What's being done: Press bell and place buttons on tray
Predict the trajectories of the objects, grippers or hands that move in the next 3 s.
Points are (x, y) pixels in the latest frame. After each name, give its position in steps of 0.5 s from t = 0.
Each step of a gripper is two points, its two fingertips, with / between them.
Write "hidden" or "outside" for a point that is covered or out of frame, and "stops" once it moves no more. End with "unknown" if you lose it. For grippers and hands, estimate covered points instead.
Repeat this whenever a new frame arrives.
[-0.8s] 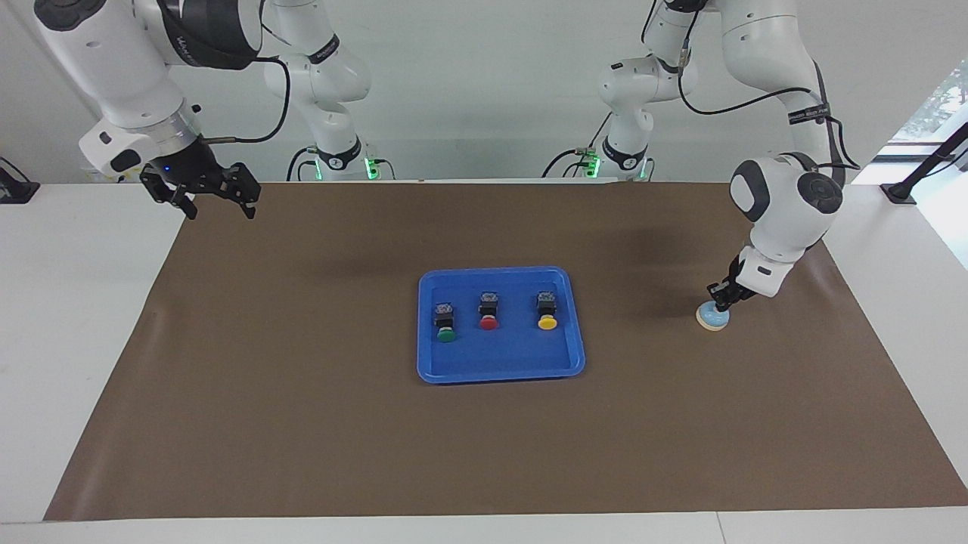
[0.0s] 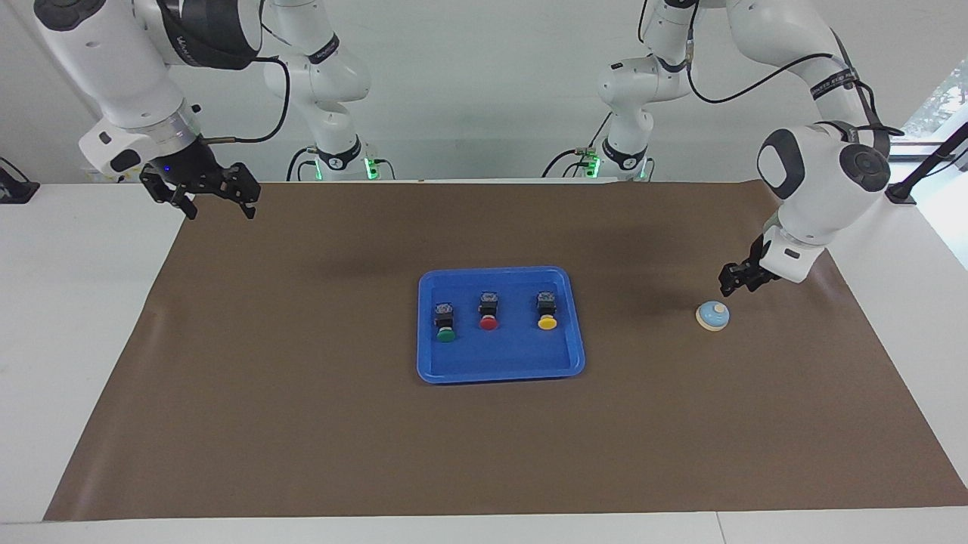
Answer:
robot's left gripper: (731, 293)/(752, 289) (728, 251)/(769, 242) (722, 229)/(764, 222) (711, 228)/(754, 222) (724, 222)/(770, 217) stops

